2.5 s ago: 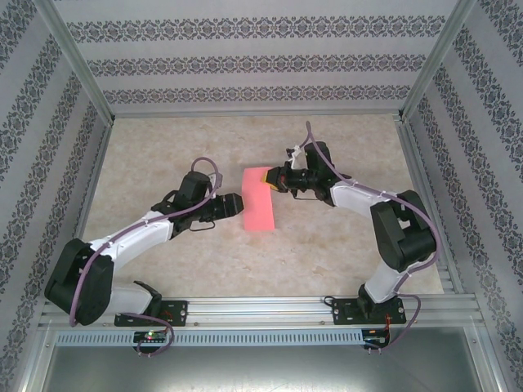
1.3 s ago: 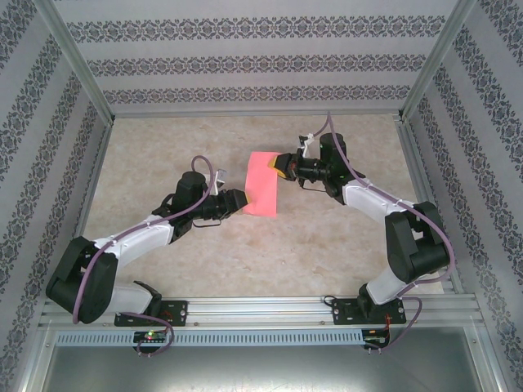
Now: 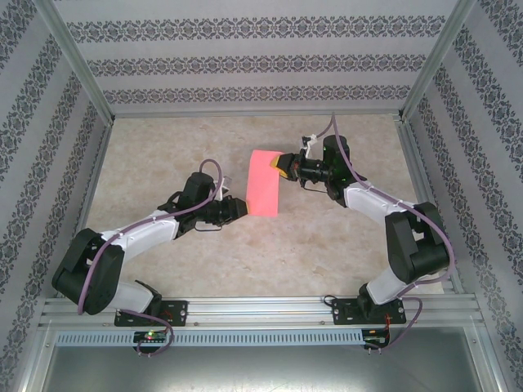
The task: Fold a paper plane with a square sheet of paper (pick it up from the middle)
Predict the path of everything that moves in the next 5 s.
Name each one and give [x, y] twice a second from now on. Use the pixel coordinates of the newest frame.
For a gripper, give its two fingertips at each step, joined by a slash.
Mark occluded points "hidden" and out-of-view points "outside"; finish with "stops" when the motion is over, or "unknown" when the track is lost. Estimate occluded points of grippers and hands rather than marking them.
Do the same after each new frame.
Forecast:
pink folded paper: [264, 182] [266, 189] [268, 197] [270, 201] [274, 203] [277, 204] [278, 204] stops
robot's left gripper: [246, 213]/[250, 211] [247, 214]/[251, 212] [250, 220]/[255, 218] [255, 221]/[262, 218] [257, 223]/[264, 221] [258, 223]/[265, 221] [259, 224]/[266, 223] [260, 224]/[267, 222] [260, 221]/[268, 219] [259, 222]/[265, 220] [261, 224]/[264, 223]
robot's right gripper: [272, 165]/[272, 165] [271, 173]/[271, 173] [274, 179]/[274, 179] [279, 184]/[279, 184] [284, 185]/[284, 186] [287, 188]/[288, 191] [282, 192]/[286, 198] [280, 203]/[282, 205] stops

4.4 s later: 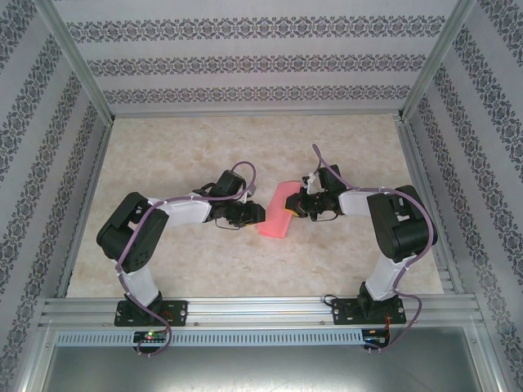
robot's left gripper: [259, 222]/[265, 220] [261, 223]/[264, 222] [263, 224]/[264, 224] [268, 219]/[268, 219] [271, 222]/[272, 221] [272, 223]/[272, 223] [273, 221]/[274, 221] [277, 219]/[278, 219] [284, 212]/[284, 212] [287, 211]/[288, 211] [290, 210]/[291, 209]
robot's right gripper: [283, 208]/[284, 209] [282, 205]/[283, 206] [283, 203]/[284, 204] [283, 205]/[284, 206] [285, 206]/[290, 209] [293, 202]/[302, 206] [296, 196]/[301, 199] [295, 200]/[298, 202] [295, 201]/[297, 201] stops

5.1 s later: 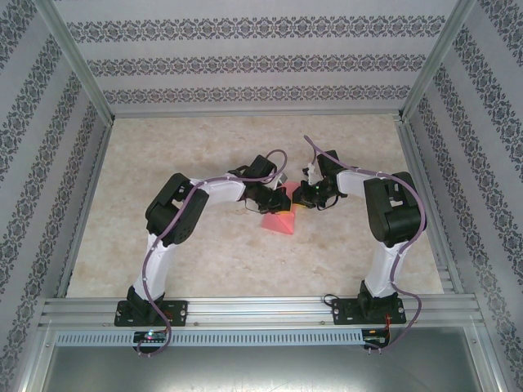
robot's right gripper: [292, 203]/[294, 203] [291, 203]/[293, 204] [291, 203]/[293, 204] [291, 203]/[293, 204] [291, 203]/[293, 204] [291, 201]/[293, 202] [300, 198]/[301, 199] [302, 209]/[303, 209] [292, 213]/[292, 213] [294, 216]/[294, 217] [295, 217]/[295, 217]

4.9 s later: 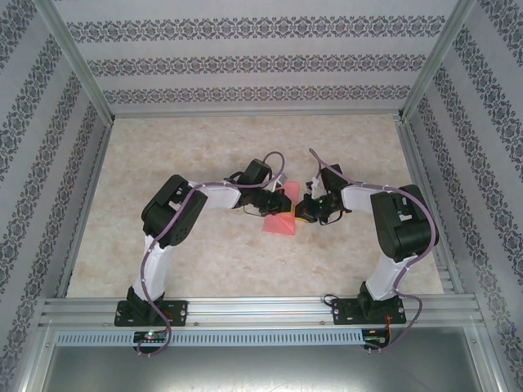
robot's left gripper: [292, 211]/[292, 211] [279, 206]/[282, 207] [275, 211]/[278, 211] [275, 209]/[278, 210] [276, 209]/[279, 210] [276, 210]/[279, 210] [277, 210]/[280, 211] [282, 202]/[285, 203] [279, 207]/[282, 208] stops
robot's right gripper: [295, 217]/[295, 217] [295, 217]/[295, 217] [295, 217]/[295, 217] [296, 216]/[298, 217] [294, 203]/[299, 205] [293, 209]/[297, 211] [295, 211]/[296, 212] [296, 212]/[296, 212] [296, 211]/[296, 211] [295, 211]/[297, 212] [297, 204]/[301, 206]

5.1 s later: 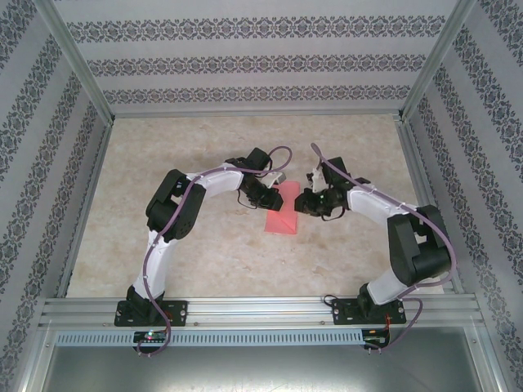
robot's right gripper: [294, 209]/[297, 210] [284, 224]/[285, 224] [285, 226]/[286, 226] [287, 228]/[287, 228] [293, 235]/[294, 235] [279, 216]/[280, 216] [280, 220]/[281, 220] [288, 226]/[288, 227] [296, 233]/[296, 234] [296, 212]/[300, 214] [292, 207]/[298, 209]

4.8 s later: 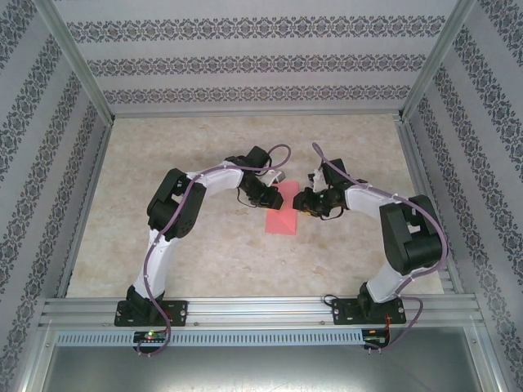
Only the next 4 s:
pink folded paper: [283, 207] [282, 206] [281, 206] [280, 205] [278, 201] [275, 196] stops
robot's left gripper: [276, 209]/[280, 209] [276, 208]/[280, 208] [275, 206]/[280, 207] [269, 192]/[276, 193] [251, 193]/[261, 189] [264, 188]/[271, 181] [276, 187]/[282, 179] [279, 186]/[284, 179] [280, 189]/[284, 184]
robot's right gripper: [293, 207]/[298, 210] [292, 207]/[297, 209] [290, 209]/[294, 210] [285, 207]/[288, 209] [281, 202]/[281, 202] [281, 186]/[282, 186] [284, 183]/[284, 183] [287, 186]/[287, 186] [287, 188]/[287, 188]

